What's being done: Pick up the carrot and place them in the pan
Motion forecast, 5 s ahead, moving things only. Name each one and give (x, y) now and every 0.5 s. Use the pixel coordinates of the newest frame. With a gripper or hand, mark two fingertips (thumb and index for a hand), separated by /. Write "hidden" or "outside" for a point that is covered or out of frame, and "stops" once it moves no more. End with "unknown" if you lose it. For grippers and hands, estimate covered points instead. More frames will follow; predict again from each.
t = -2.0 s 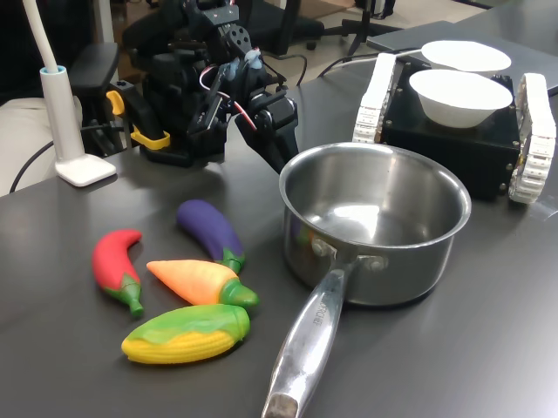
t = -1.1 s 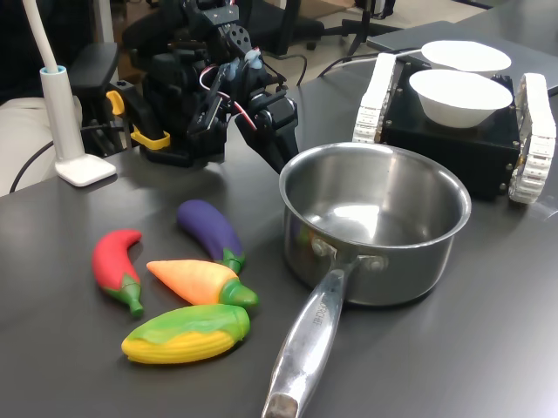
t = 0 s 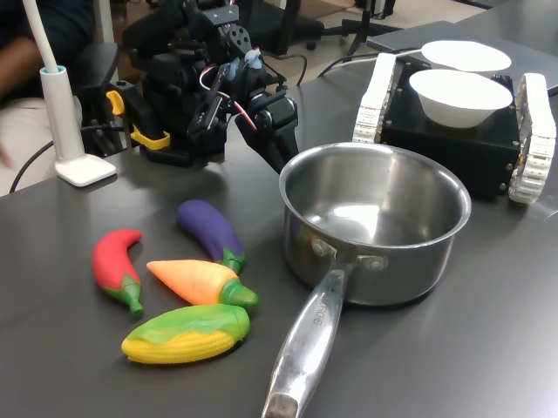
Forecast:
black robot gripper: (287, 177)/(292, 175) (287, 177)/(292, 175) (289, 179)/(294, 177) (284, 168)/(289, 166) (278, 138)/(282, 137) (276, 120)/(279, 118) (272, 104)/(276, 102) (261, 97)/(265, 94) (243, 76)/(248, 75) (226, 100)/(229, 99) (211, 125)/(214, 124)
human hand: (0, 157)/(11, 167) (0, 160)/(16, 178) (0, 157)/(14, 172) (0, 157)/(23, 166) (0, 159)/(24, 167) (0, 159)/(17, 174) (0, 152)/(0, 181) outside outside outside outside

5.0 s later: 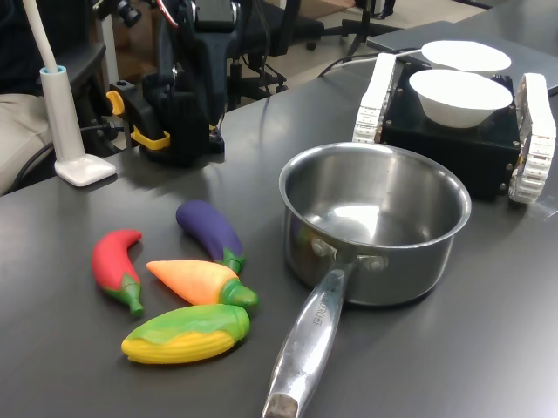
black robot gripper: (211, 125)/(214, 124) (192, 157)/(196, 156) (181, 166)/(198, 160) (177, 187)/(202, 185) (170, 205)/(208, 201) (167, 216)/(226, 204) (164, 226)/(243, 207) (147, 250)/(233, 220) (137, 270)/(225, 232) (141, 284)/(225, 245) (150, 289)/(232, 251)

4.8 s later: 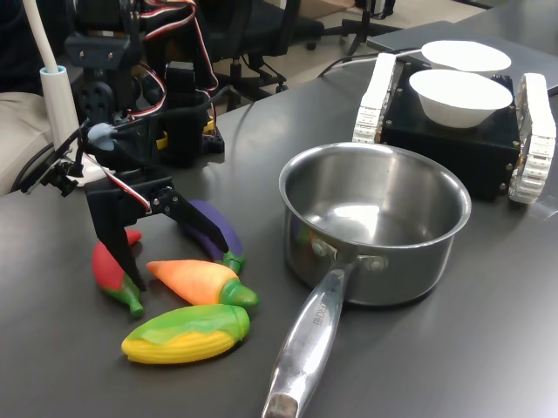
orange toy carrot: (203, 283) (203, 283) (203, 283) (204, 284) (205, 287) (209, 289) (201, 300) (197, 301) (193, 302) (187, 301) (171, 287)
yellow and green toy corn: (187, 334) (187, 334) (187, 334) (186, 335) (183, 338) (177, 342) (170, 350) (163, 353) (156, 355) (151, 358) (131, 362)
purple toy eggplant: (213, 234) (213, 234) (213, 234) (213, 234) (217, 233) (204, 241) (186, 250) stops
black robot gripper: (144, 290)/(226, 252) (160, 288)/(241, 249) (165, 289)/(242, 249) (169, 292)/(240, 251) (174, 300)/(239, 264) (182, 300)/(235, 274) (176, 309)/(212, 284) (171, 311)/(210, 284) (166, 312)/(208, 285) (166, 305)/(187, 286) (158, 280)/(186, 273)

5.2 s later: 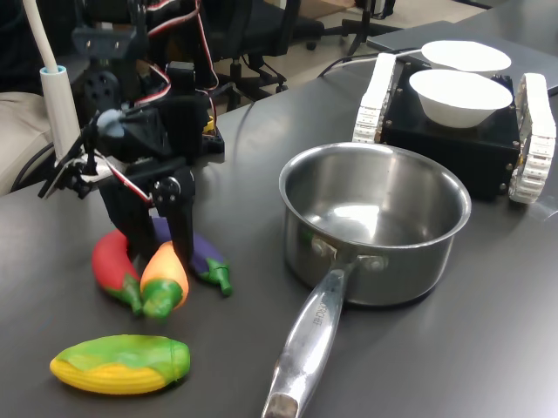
orange toy carrot: (164, 280) (177, 212) (200, 134) (237, 69) (289, 40) (326, 52) (348, 93) (358, 114) (361, 127) (345, 174) (333, 212)
black robot gripper: (154, 268)/(186, 267) (174, 213)/(204, 217) (201, 147)/(231, 151) (241, 81)/(271, 85) (291, 48)/(322, 49) (326, 58)/(354, 58) (347, 94)/(373, 95) (357, 114)/(387, 111) (363, 124)/(399, 112) (376, 114)/(413, 73) (385, 107)/(423, 43)

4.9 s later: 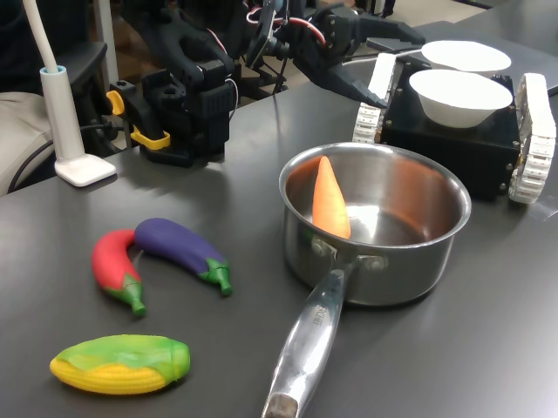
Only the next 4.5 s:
black robot gripper: (386, 106)/(424, 42) (382, 110)/(419, 48) (376, 103)/(393, 73) (372, 87)/(373, 80) (356, 73)/(357, 67) (337, 108)/(340, 103) (325, 136)/(328, 131) (321, 145)/(325, 140) stops

